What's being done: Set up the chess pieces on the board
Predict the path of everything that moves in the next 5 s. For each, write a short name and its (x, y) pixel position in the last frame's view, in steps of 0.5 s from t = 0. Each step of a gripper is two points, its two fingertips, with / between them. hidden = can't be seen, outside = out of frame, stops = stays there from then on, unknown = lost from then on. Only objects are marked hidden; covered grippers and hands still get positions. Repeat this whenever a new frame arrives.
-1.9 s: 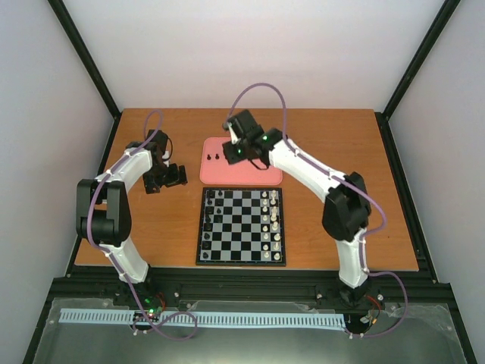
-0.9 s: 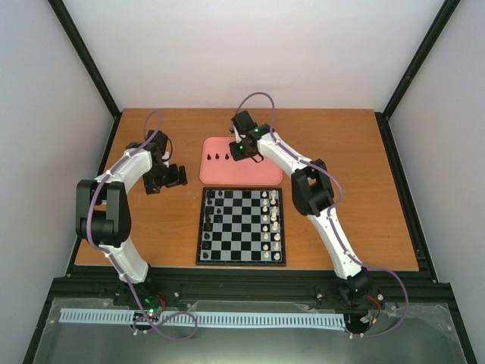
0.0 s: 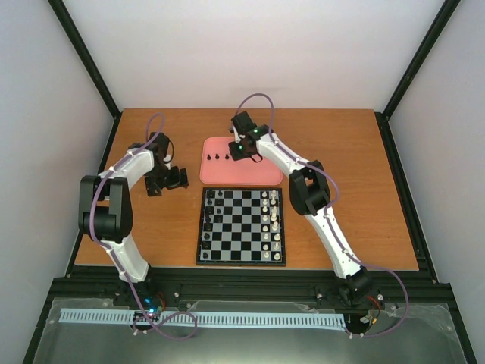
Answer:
robot's right gripper: (235, 155)/(238, 154) (241, 160)/(244, 159) (221, 217)/(223, 215) (214, 222)/(216, 220) (215, 227)/(217, 225) (215, 226)/(217, 225) (213, 228)/(219, 222) (214, 226)/(221, 219) (216, 177)/(225, 171) (224, 153)/(233, 150) (221, 157)/(230, 154)

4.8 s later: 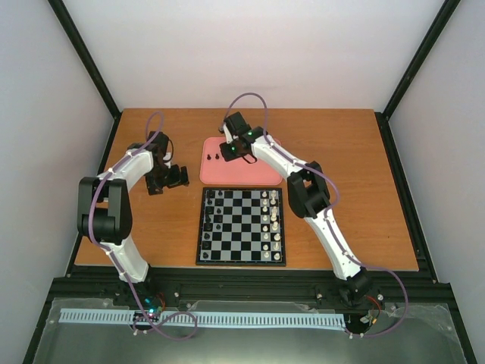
robot's right gripper: (222, 156)/(231, 153) (223, 156)/(230, 154) (228, 153)/(230, 153) (232, 153)/(234, 153) (223, 201)/(224, 199) (215, 230)/(217, 228) (212, 232)/(213, 230) (210, 231)/(211, 229) (212, 234)/(214, 232) stops

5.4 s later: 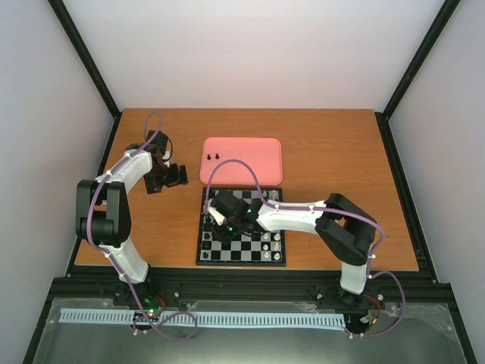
robot's right gripper: (213, 236)/(218, 230) (210, 217)/(220, 207) (206, 165)/(230, 153) (213, 151)/(231, 146) (214, 156)/(229, 152) (215, 154)/(223, 153) (219, 153)/(221, 152) (226, 155)/(228, 154) (228, 229)/(230, 227) (216, 241)/(217, 239) (210, 241)/(211, 239)

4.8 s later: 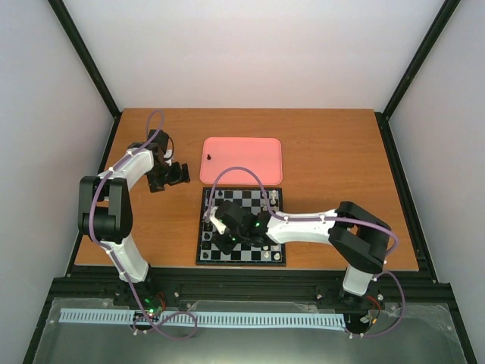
robot's left gripper: (165, 189)/(189, 181) (165, 189)/(189, 181) (165, 189)/(189, 181) (165, 189)/(189, 181) (165, 189)/(189, 181) (164, 188)/(189, 180) (165, 187)/(189, 180) (183, 163)/(204, 159) (198, 158)/(212, 155) (207, 155)/(216, 154) (209, 156)/(211, 156)
robot's right gripper: (212, 241)/(213, 239) (209, 242)/(211, 240) (209, 244)/(212, 240) (210, 244)/(213, 240) (212, 244)/(217, 237) (205, 209)/(217, 197) (206, 163)/(219, 155) (240, 152)/(251, 149) (253, 143)/(266, 141) (260, 144)/(273, 142) (265, 143)/(277, 142)

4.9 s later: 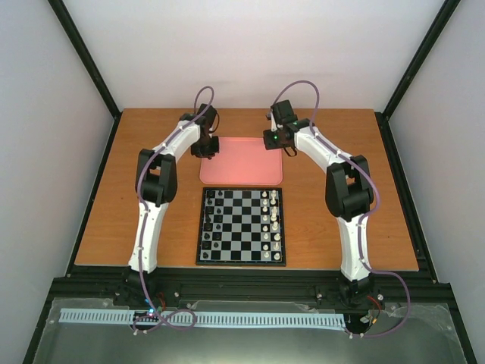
robot's left gripper: (208, 157)/(212, 156) (209, 156)/(210, 156) (213, 163)/(214, 163) (219, 218)/(221, 218) (219, 245)/(221, 246) (219, 250)/(220, 251) (217, 253)/(218, 253) (216, 252)/(218, 253) (217, 252)/(218, 252) (216, 253)/(219, 254) (210, 253)/(219, 256)
robot's right gripper: (264, 143)/(277, 141) (265, 145)/(278, 144) (269, 148)/(282, 146) (274, 156)/(287, 154) stops

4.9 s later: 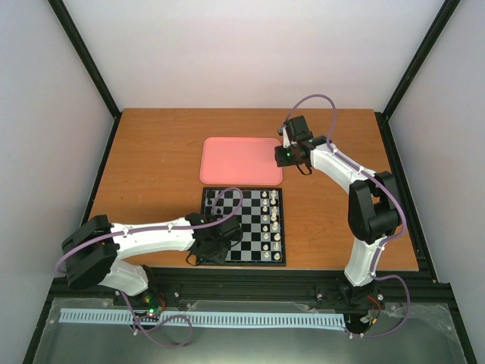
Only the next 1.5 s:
robot's left gripper: (211, 253)/(219, 256) (212, 250)/(221, 253) (213, 224)/(241, 233) (203, 174)/(233, 177)
robot's right gripper: (275, 159)/(288, 157) (275, 158)/(289, 156) (270, 156)/(297, 152) (270, 146)/(298, 144)

